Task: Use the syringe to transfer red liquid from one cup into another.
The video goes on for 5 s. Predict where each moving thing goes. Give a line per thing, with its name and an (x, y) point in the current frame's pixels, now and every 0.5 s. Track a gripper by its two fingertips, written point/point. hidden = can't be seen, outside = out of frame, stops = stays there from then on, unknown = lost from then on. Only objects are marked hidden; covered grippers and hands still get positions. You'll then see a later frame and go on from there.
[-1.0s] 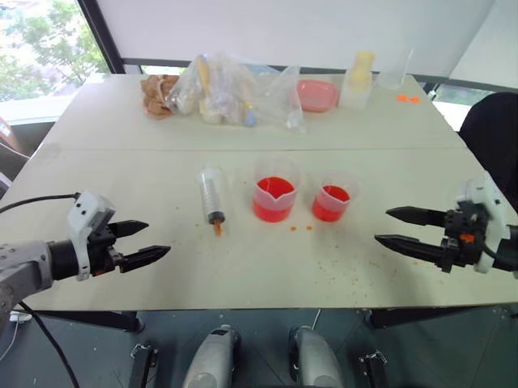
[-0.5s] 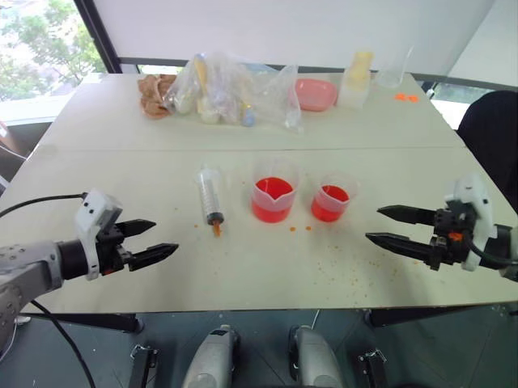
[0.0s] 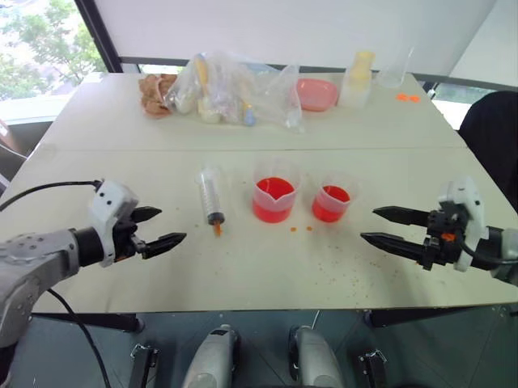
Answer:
clear syringe with orange tip: (211, 198) (211, 198) (211, 198) (207, 196) (250, 58) (293, 139) (295, 147) (293, 151) (292, 152) (291, 154) (292, 149)
left gripper: (162, 211)/(187, 234) (180, 151)/(202, 171) (195, 188)/(221, 192) (202, 184)/(219, 186) (248, 36)/(265, 35) (295, 117)/(312, 133) (295, 129)/(312, 148) (292, 135)/(310, 153) (291, 137)/(309, 154) stops
right gripper: (372, 211)/(360, 234) (346, 176)/(341, 215) (321, 189)/(316, 231) (328, 190)/(321, 230) (422, 84)/(393, 113) (398, 41)/(364, 78) (348, 65)/(321, 103) (333, 79)/(313, 109) (319, 93)/(310, 112) (306, 106)/(306, 116) (316, 91)/(310, 106)

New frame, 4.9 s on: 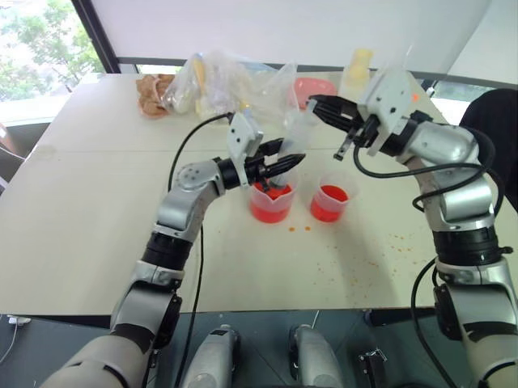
clear syringe with orange tip: (291, 150) (292, 148) (289, 121) (352, 112) (360, 129) (363, 143) (364, 145) (363, 148) (352, 149) (297, 144) (243, 139)
left gripper: (288, 139)/(306, 155) (289, 139)/(306, 154) (285, 112)/(305, 125) (344, 105)/(367, 120) (355, 122)/(376, 139) (360, 135)/(379, 154) (360, 135)/(381, 154) (364, 133)/(385, 151) (353, 133)/(374, 149) (296, 129)/(315, 141) (238, 124)/(256, 132)
right gripper: (309, 98)/(309, 107) (342, 63)/(316, 102) (413, 90)/(374, 119) (478, 69)/(425, 103) (452, 52)/(400, 93) (417, 69)/(390, 94) (394, 89)/(389, 95) (391, 98)/(387, 106) (384, 106)/(380, 117) (357, 124)/(351, 147) (331, 142)/(322, 178)

